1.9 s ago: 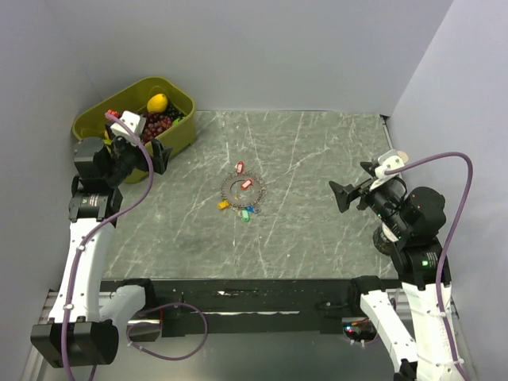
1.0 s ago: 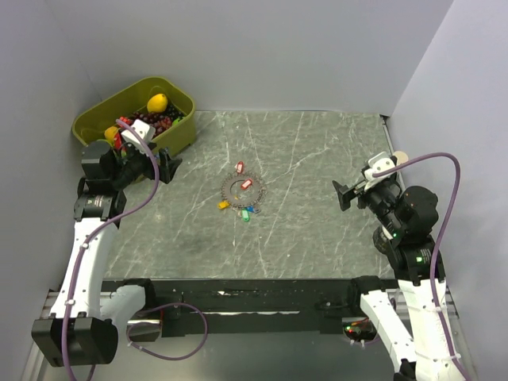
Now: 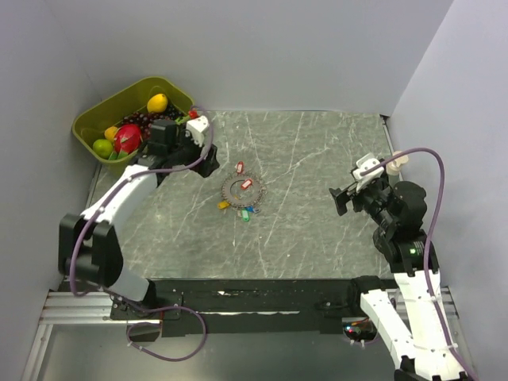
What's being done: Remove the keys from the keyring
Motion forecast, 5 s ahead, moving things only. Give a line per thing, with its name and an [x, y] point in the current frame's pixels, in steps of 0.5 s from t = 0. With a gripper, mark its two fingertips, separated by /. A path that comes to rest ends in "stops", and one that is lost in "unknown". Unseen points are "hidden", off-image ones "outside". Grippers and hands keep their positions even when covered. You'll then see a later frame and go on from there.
robot's left gripper: [200, 151]/[218, 165] [218, 160]/[236, 174] [226, 160]/[245, 174] [223, 168]/[235, 174] [230, 168]/[237, 172] [229, 171]/[236, 175] [229, 173]/[236, 176] [228, 174]/[236, 177] [227, 176]/[235, 180] [225, 175]/[232, 177] [229, 172]/[233, 174]

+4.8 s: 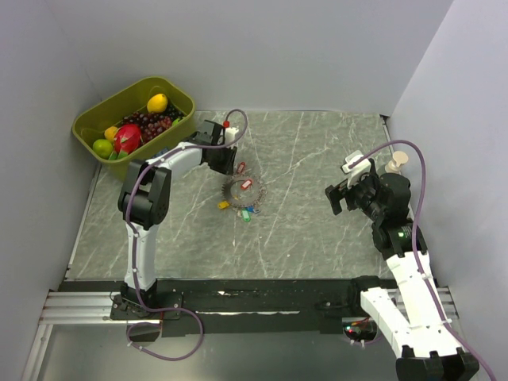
large metal keyring with colour-tagged keys: [243, 192] [243, 192] [243, 192] [243, 192] [243, 192] [243, 192] [243, 192] [243, 192] [242, 192] [242, 192] [241, 181]
robot's left gripper: [228, 172]/[233, 174] [229, 172]/[233, 173] [230, 172]/[233, 173] [231, 172]/[234, 174] [230, 173]/[234, 175] [230, 171]/[237, 174] [231, 167]/[237, 170] [230, 167]/[235, 170] [229, 172]/[233, 174] [233, 173]/[233, 173] [238, 156]/[238, 156]
robot's right gripper: [327, 191]/[352, 174] [327, 191]/[351, 174] [327, 191]/[351, 174] [327, 191]/[351, 175] [327, 191]/[351, 175] [327, 191]/[351, 175] [327, 191]/[351, 175] [326, 191]/[351, 175] [326, 192]/[351, 175] [326, 192]/[350, 175] [314, 202]/[335, 182]

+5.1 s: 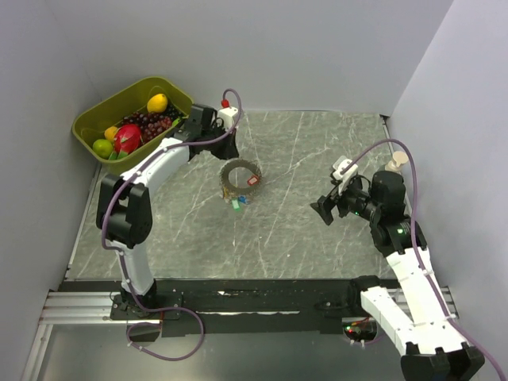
large metal keyring with colour-tagged keys: [240, 179] [244, 183] [248, 191] [255, 201] stops
robot's left gripper: [239, 156]/[239, 156] [247, 164]/[247, 164] [255, 172]/[255, 172] [259, 179]/[259, 179] [263, 177]/[263, 177] stops
robot's right gripper: [311, 204]/[331, 182] [298, 194]/[314, 169] [284, 188]/[295, 166] [271, 193]/[280, 175] [265, 193]/[275, 175] [261, 195]/[269, 180] [261, 204]/[268, 185] [261, 201]/[269, 182] [263, 195]/[267, 186] [261, 203]/[267, 186] [261, 206]/[266, 189]

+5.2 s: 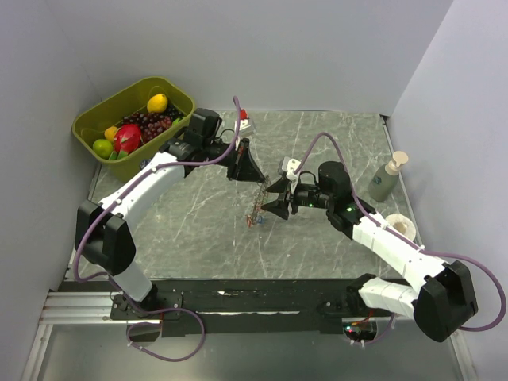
large metal keyring with colour-tagged keys: [258, 203] [257, 203] [258, 203] [258, 203] [259, 203] [259, 202] [261, 203] [273, 232] stops
robot's left gripper: [264, 180]/[264, 180] [264, 180]/[264, 180] [265, 180]/[265, 180] [264, 181]/[264, 181] [265, 180]/[265, 180] [266, 180]/[266, 180] [265, 178]/[265, 179] [264, 175]/[265, 176] [260, 173]/[265, 182] stops
robot's right gripper: [261, 206]/[266, 190] [261, 203]/[265, 190] [263, 198]/[263, 196] [262, 204]/[264, 197] [261, 205]/[263, 196] [260, 200]/[260, 200] [264, 199]/[264, 199] [269, 194]/[269, 194] [293, 207]/[298, 191] [300, 239]/[301, 223] [298, 231]/[299, 219]

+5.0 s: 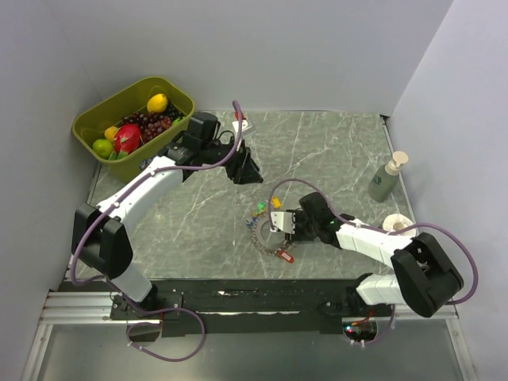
large metal keyring with colour-tagged keys: [273, 232] [271, 230] [270, 225] [286, 214] [284, 211] [282, 210] [283, 207] [282, 204] [280, 200] [278, 197] [270, 193]
robot's left gripper: [259, 171]/[263, 180] [259, 171]/[263, 181] [259, 171]/[263, 181] [262, 178]/[263, 187] [266, 178]/[267, 188] [272, 187]/[272, 197] [273, 189]/[272, 199] [275, 187]/[275, 198] [275, 192]/[276, 197] [275, 188]/[275, 191] [270, 182]/[270, 186]
robot's right gripper: [299, 232]/[299, 220] [295, 225]/[295, 224] [296, 212]/[296, 212] [291, 193]/[291, 193] [287, 189]/[287, 189] [287, 190]/[287, 190] [290, 181]/[290, 181] [288, 176]/[288, 176] [287, 177]/[287, 177] [292, 176]/[292, 176] [297, 179]/[299, 175]

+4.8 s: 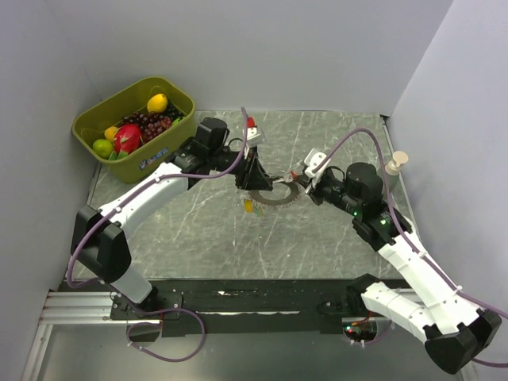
large metal keyring with colour-tagged keys: [275, 193] [261, 194] [260, 194] [260, 193] [260, 193] [260, 191] [260, 191] [278, 208] [274, 206] [277, 205] [284, 207]
robot's left gripper: [271, 184]/[272, 187] [266, 182]/[266, 182] [265, 181]/[265, 181] [265, 179]/[265, 179] [264, 178]/[264, 178] [264, 177]/[265, 177] [264, 177]/[264, 177] [264, 174]/[266, 183] [265, 173]/[268, 186] [271, 182]/[273, 192] [273, 183]/[274, 193]
robot's right gripper: [296, 177]/[296, 177] [296, 192]/[304, 178] [286, 192]/[293, 178] [277, 192]/[284, 180] [277, 184]/[282, 176] [278, 178]/[278, 178] [283, 176]/[283, 176] [277, 188]/[277, 188] [279, 190]/[279, 190] [281, 184]/[281, 184] [283, 185]/[283, 185]

